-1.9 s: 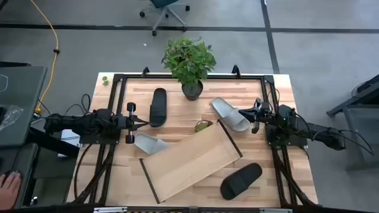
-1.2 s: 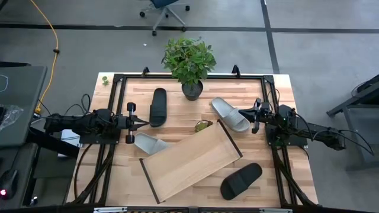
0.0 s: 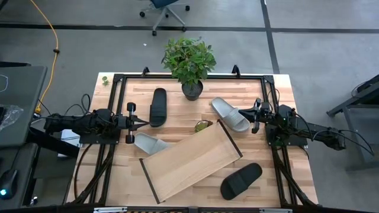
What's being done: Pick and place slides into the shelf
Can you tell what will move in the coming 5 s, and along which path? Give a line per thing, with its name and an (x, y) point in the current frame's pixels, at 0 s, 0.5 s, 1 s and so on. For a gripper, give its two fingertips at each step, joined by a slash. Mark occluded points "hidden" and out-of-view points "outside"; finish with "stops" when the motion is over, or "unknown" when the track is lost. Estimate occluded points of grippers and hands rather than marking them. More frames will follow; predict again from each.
robot's left gripper: (149, 124)/(149, 124) (149, 124)/(149, 124) (149, 124)/(149, 124) (149, 124)/(149, 124) (150, 123)/(150, 123) (150, 122)/(150, 122) (149, 122)/(149, 122) (142, 108)/(142, 108) (116, 85)/(116, 85) (128, 66)/(128, 66) (130, 61)/(130, 61)
robot's right gripper: (238, 111)/(238, 111) (238, 111)/(238, 111) (238, 111)/(238, 111) (239, 109)/(239, 109) (240, 104)/(240, 104) (248, 93)/(248, 93) (252, 91)/(252, 91) (272, 73)/(272, 73) (271, 72)/(271, 72) (270, 67)/(270, 67) (270, 59)/(270, 59)

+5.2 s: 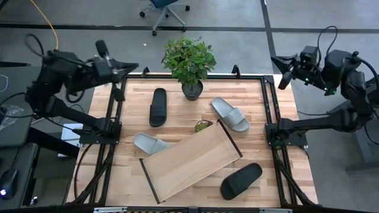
robot's left gripper: (141, 65)/(141, 65) (147, 54)/(147, 54) (147, 57)/(147, 57) (148, 58)/(148, 58) (148, 59)/(148, 59) (146, 60)/(146, 60) (144, 61)/(144, 61) stops
robot's right gripper: (269, 57)/(269, 57) (271, 61)/(271, 61) (257, 60)/(257, 60) (247, 72)/(247, 72) (248, 74)/(248, 74) (246, 73)/(246, 73) (247, 89)/(247, 89) (238, 98)/(239, 98) (236, 99)/(237, 98) (235, 104)/(236, 102) (237, 110)/(239, 109)

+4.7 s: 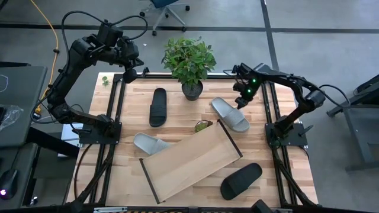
robot's right gripper: (237, 109)/(239, 108) (240, 115)/(242, 114) (242, 107)/(243, 104) (244, 110)/(247, 107) (239, 113)/(242, 113) (241, 113)/(243, 114) (244, 114)/(245, 116) (242, 119)/(244, 121) (238, 123)/(240, 125) (236, 123)/(238, 125) (230, 124)/(232, 125)

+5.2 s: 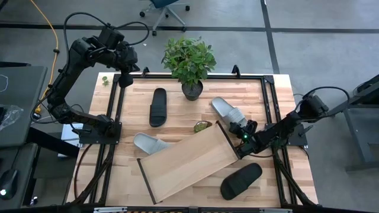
light grey slide: (230, 114) (231, 113) (232, 112) (236, 110) (240, 105) (242, 99) (248, 88) (252, 78) (254, 75) (248, 82) (243, 89)
robot's right gripper: (230, 123)/(232, 124) (231, 121)/(231, 122) (231, 121)/(231, 121) (236, 115)/(236, 115) (239, 110)/(239, 110) (244, 104)/(244, 104) (250, 95)/(250, 95) (254, 89)/(254, 89) (264, 79)/(264, 79) (265, 82)/(265, 82) (257, 95)/(257, 95)

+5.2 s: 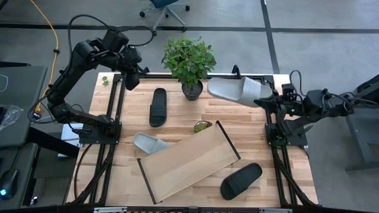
light grey slide: (240, 92) (242, 92) (240, 93) (228, 98) (215, 101) (211, 107) (212, 113) stops
robot's left gripper: (146, 75)/(146, 75) (151, 83)/(151, 83) (154, 84)/(154, 84) (160, 90)/(160, 90) (159, 100)/(159, 100) (161, 102)/(161, 102) (173, 106)/(174, 107) (184, 114)/(183, 122) (191, 116)/(191, 123) (192, 114)/(192, 121) (195, 117)/(196, 124)
robot's right gripper: (253, 101)/(253, 101) (257, 101)/(257, 101) (256, 101)/(256, 101) (245, 105)/(245, 105) (230, 102)/(230, 102) (230, 109)/(230, 109) (233, 114)/(233, 114) (232, 120)/(232, 120) (230, 120)/(230, 120) stops

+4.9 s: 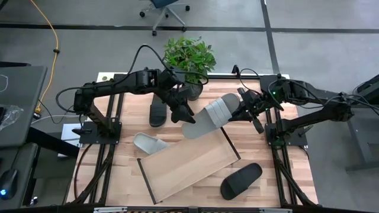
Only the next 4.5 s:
light grey slide: (211, 116) (211, 116) (211, 115) (211, 114) (215, 110) (210, 95) (195, 71) (201, 66) (213, 65) (216, 86)
robot's left gripper: (194, 116)/(194, 123) (196, 119)/(196, 125) (196, 121)/(196, 123) (196, 121)/(196, 122) (201, 117)/(201, 119) (195, 106)/(195, 107) (179, 84)/(179, 86) (193, 71)/(194, 73) (204, 81)/(205, 83) (204, 101)/(205, 104)
robot's right gripper: (229, 120)/(229, 120) (229, 120)/(229, 120) (228, 119)/(228, 119) (232, 114)/(231, 111) (256, 83)/(256, 79) (252, 92)/(251, 89) (237, 98)/(235, 95) (231, 93)/(229, 89) (233, 85)/(232, 79) (254, 67)/(253, 60)

